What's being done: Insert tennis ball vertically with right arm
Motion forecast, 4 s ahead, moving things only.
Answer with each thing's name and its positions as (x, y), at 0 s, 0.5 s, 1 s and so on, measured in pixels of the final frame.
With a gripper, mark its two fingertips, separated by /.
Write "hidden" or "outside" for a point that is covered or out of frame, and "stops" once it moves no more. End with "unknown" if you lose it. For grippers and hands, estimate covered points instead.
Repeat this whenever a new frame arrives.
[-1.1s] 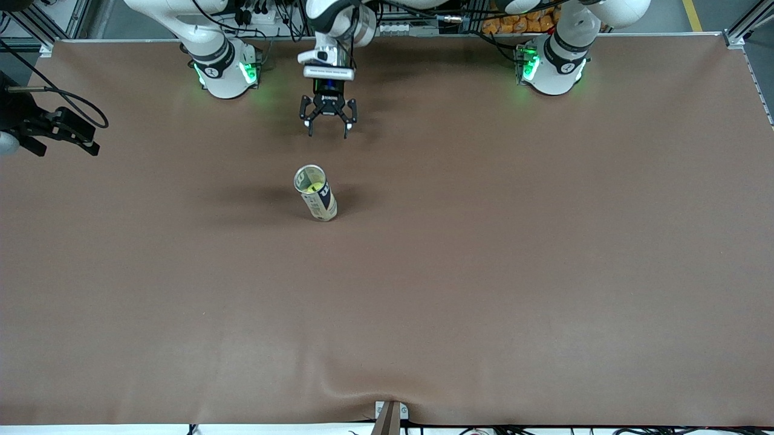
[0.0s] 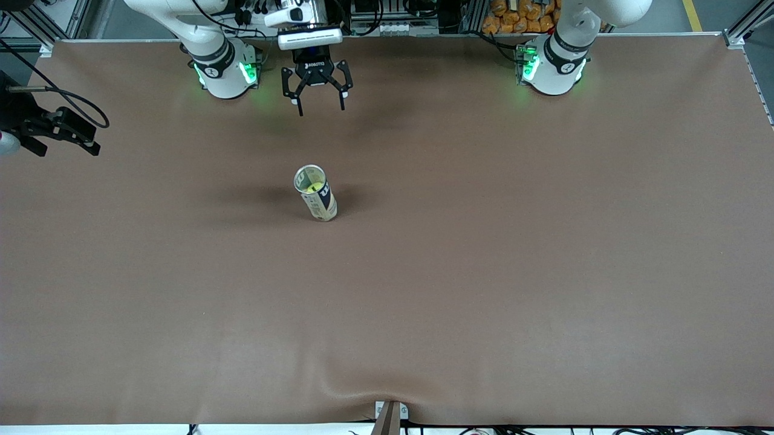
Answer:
robot's left gripper: (303, 116)/(341, 111) (319, 126)/(360, 119) (362, 147)/(409, 143) (458, 187)/(509, 183) (561, 211)/(609, 200) (611, 222)/(660, 209) (653, 206)/(704, 194) (690, 172)/(743, 166) (668, 146)/(719, 141)

